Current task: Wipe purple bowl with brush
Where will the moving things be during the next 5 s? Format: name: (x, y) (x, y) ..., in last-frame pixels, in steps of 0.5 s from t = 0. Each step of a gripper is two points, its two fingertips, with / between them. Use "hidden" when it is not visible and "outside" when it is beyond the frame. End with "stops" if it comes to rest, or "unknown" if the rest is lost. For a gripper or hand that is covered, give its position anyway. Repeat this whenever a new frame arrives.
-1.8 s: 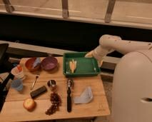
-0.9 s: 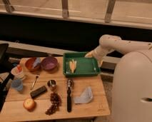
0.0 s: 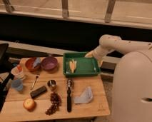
black-handled dish brush: (70, 95) (70, 95) (70, 95) (70, 95) (70, 95) (70, 95) (70, 95) (70, 95) (70, 95) (71, 94) (73, 82)
robot's right gripper: (88, 58)/(100, 66) (88, 57)/(100, 66) (81, 61)/(95, 68) (76, 70)/(90, 75) (76, 70)/(90, 75) (72, 74)/(87, 78) (64, 83)/(80, 85) (62, 89)/(78, 90) (65, 91)/(77, 92) (71, 90)/(73, 90) (75, 81)/(76, 81)

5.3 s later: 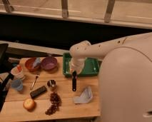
black-handled dish brush: (74, 74) (65, 70) (63, 71) (63, 67) (57, 63) (50, 64) (50, 65) (51, 66) (52, 68) stops
robot's right gripper: (76, 73)/(77, 73) (66, 69)/(67, 68) (63, 70)/(64, 70) (64, 67)/(65, 67) (57, 63)/(58, 63) (51, 63)/(52, 63) (50, 64)/(51, 64) (51, 65)/(52, 64) (52, 67)/(53, 67) (55, 70)/(55, 70) (57, 68)/(58, 68)

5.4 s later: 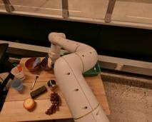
black-handled dish brush: (52, 67) (55, 70) (56, 72) (54, 72) (52, 72) (52, 70) (52, 66) (50, 66) (51, 68) (52, 66) (49, 66)
robot's right gripper: (54, 66)/(55, 66) (54, 70)/(54, 70) (58, 70)/(59, 69) (55, 66)/(56, 66) (50, 69)/(51, 68) (56, 70)/(56, 70) (53, 65)/(54, 64) (50, 65)/(50, 65) (52, 68)/(52, 67) (55, 64)/(55, 64) (49, 65)/(49, 65)

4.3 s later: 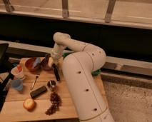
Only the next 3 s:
black-handled dish brush: (53, 66) (51, 64) (47, 69) (52, 69) (49, 65) (47, 68) (50, 69)
robot's right gripper: (54, 66)/(55, 66) (52, 64)/(53, 63) (47, 67)/(48, 67) (52, 68)/(53, 68) (50, 64)/(50, 64) (47, 66)/(47, 66) (51, 68)/(52, 68)

